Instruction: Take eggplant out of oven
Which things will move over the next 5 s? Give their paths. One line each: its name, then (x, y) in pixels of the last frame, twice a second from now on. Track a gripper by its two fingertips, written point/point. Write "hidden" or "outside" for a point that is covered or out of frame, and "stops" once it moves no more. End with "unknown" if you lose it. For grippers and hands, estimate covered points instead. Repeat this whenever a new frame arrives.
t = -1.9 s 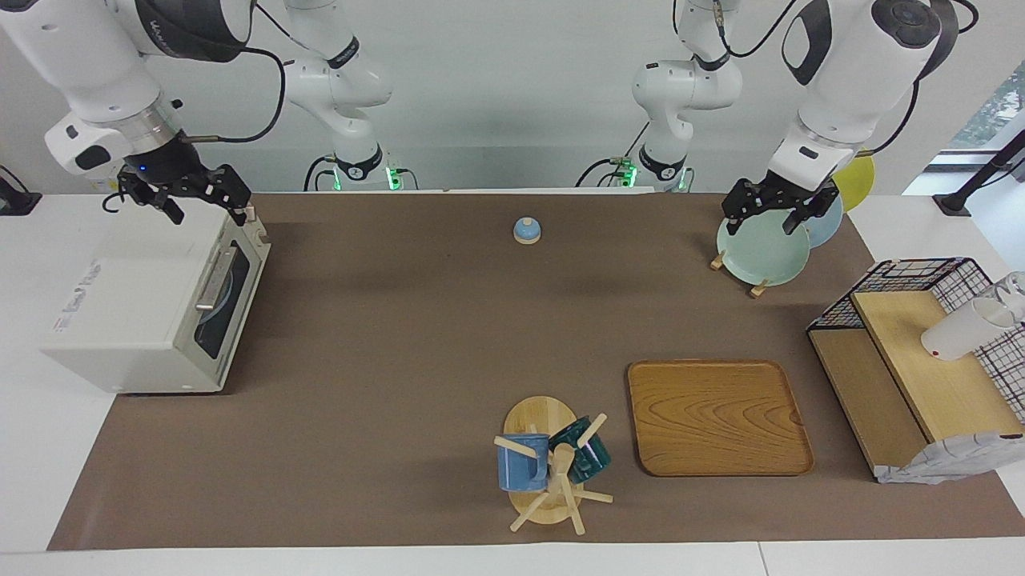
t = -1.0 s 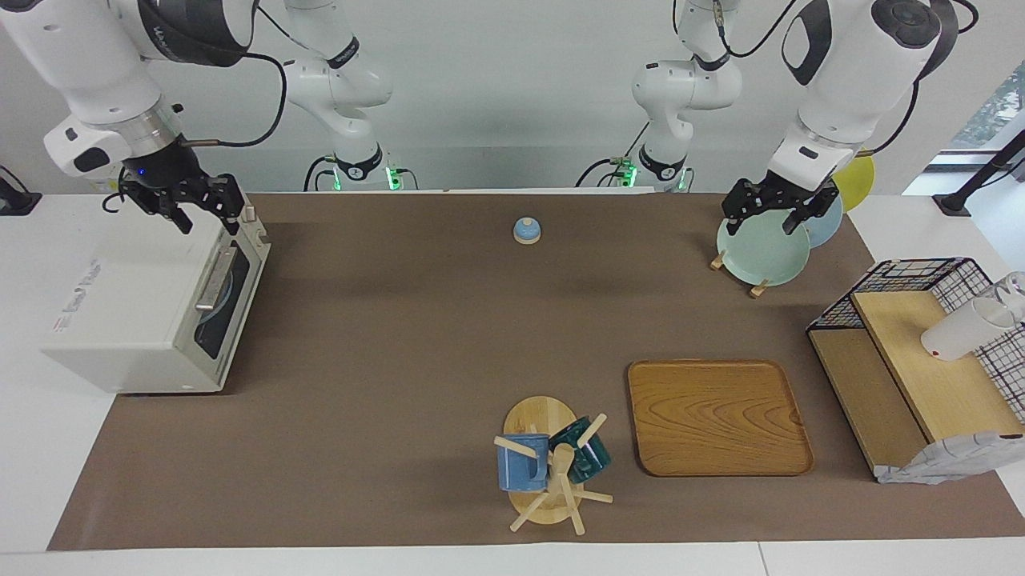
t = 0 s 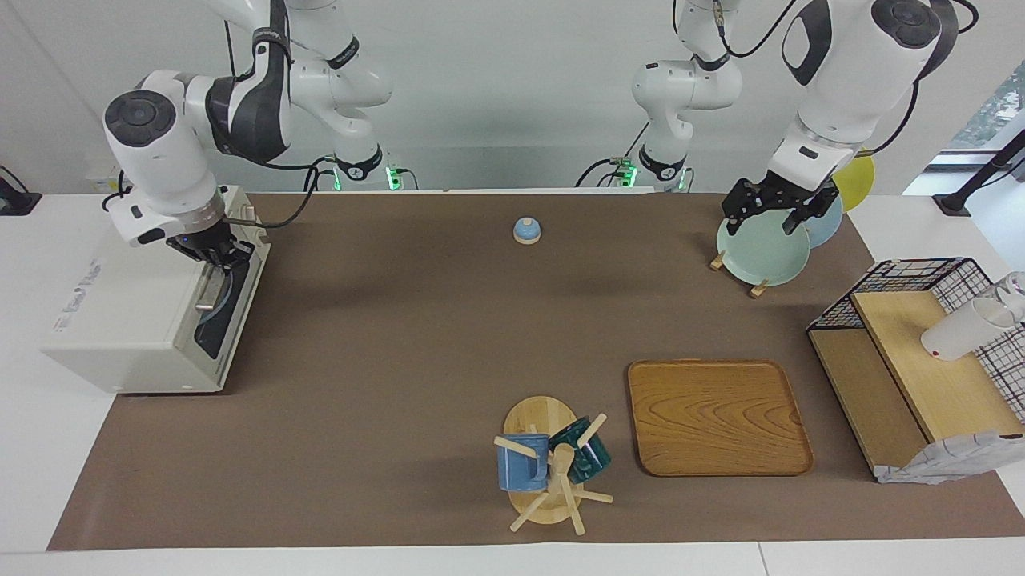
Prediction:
oven door: (226, 304) (226, 304) (241, 308) (262, 315) (277, 322) stops
light blue plate: hidden hidden (229, 301) (229, 301) (229, 301) (229, 301) (229, 301) (228, 302) (254, 305) (359, 305) (480, 307)
dark purple eggplant: hidden hidden hidden (218, 298) (218, 298) (218, 298) (218, 298) (218, 300) (245, 304) (352, 306) (474, 308)
robot's right gripper: (224, 272)/(224, 272) (222, 278)/(222, 278) (259, 288)/(260, 288) (311, 316)/(312, 316) (325, 335)/(325, 335) (321, 316)/(332, 318) (267, 291)/(297, 297) (261, 298)/(284, 301) (291, 297)/(293, 297) (402, 281)/(404, 281) (529, 311)/(530, 311)

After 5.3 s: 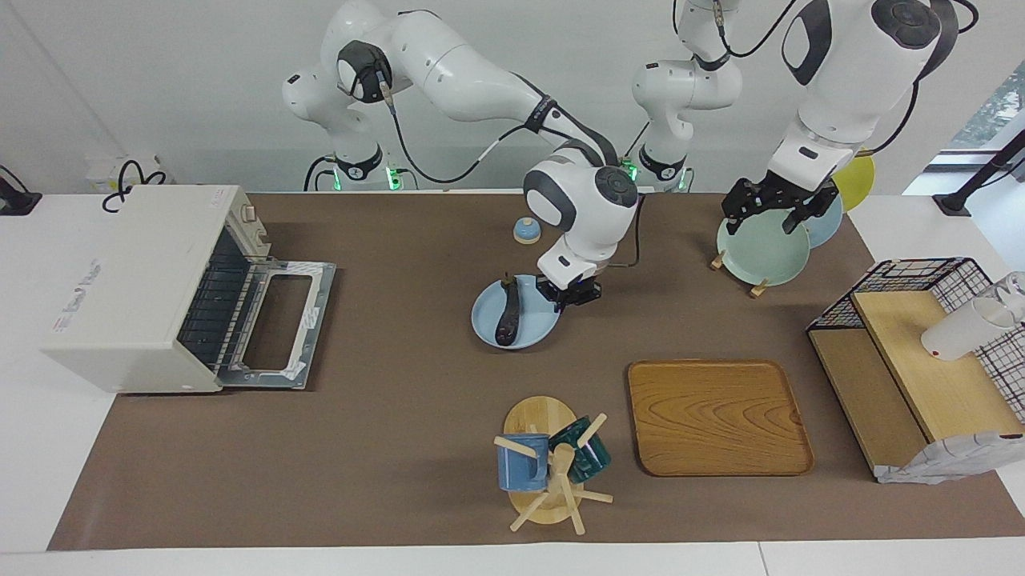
oven door: (279, 323) (279, 323) (279, 323) (279, 323) (279, 323) (279, 323) (265, 318) (243, 309) (230, 305) stops
dark purple eggplant: (508, 314) (521, 314) (534, 315) (544, 315) (544, 315) (544, 315) (544, 315) (544, 315) (544, 315) (607, 332) (684, 358)
robot's left gripper: (735, 231)/(787, 229) (734, 230)/(786, 229) (735, 230)/(787, 229) (710, 235)/(760, 235) (617, 295)/(663, 290) (535, 321)/(576, 313) (520, 318)/(559, 309) (515, 314)/(551, 306) (530, 315)/(542, 313) (555, 318)/(567, 316) (678, 348)/(691, 346)
robot's right gripper: (556, 311)/(557, 311) (569, 318)/(583, 320) (450, 314)/(462, 316) (370, 314)/(370, 314) (341, 321)/(342, 322) (328, 320)/(329, 320) (322, 317)/(323, 317) (254, 277)/(255, 277) (218, 259)/(224, 260) (205, 206)/(259, 202) (201, 214)/(260, 212)

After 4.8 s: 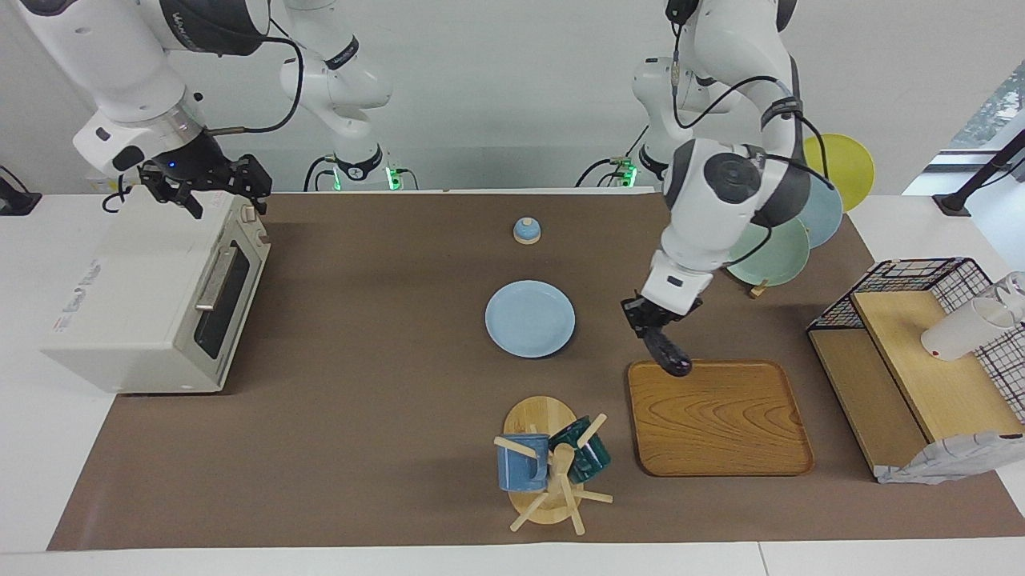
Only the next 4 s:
dark purple eggplant: (661, 346) (733, 386) (735, 431) (721, 432) stops
robot's left gripper: (640, 335)/(653, 333) (718, 374)/(731, 372) (714, 420)/(727, 418) (707, 415)/(735, 411) (745, 346)/(794, 340) (758, 260)/(808, 254) (737, 241)/(784, 235) (737, 236)/(785, 230) (744, 222)/(793, 217)

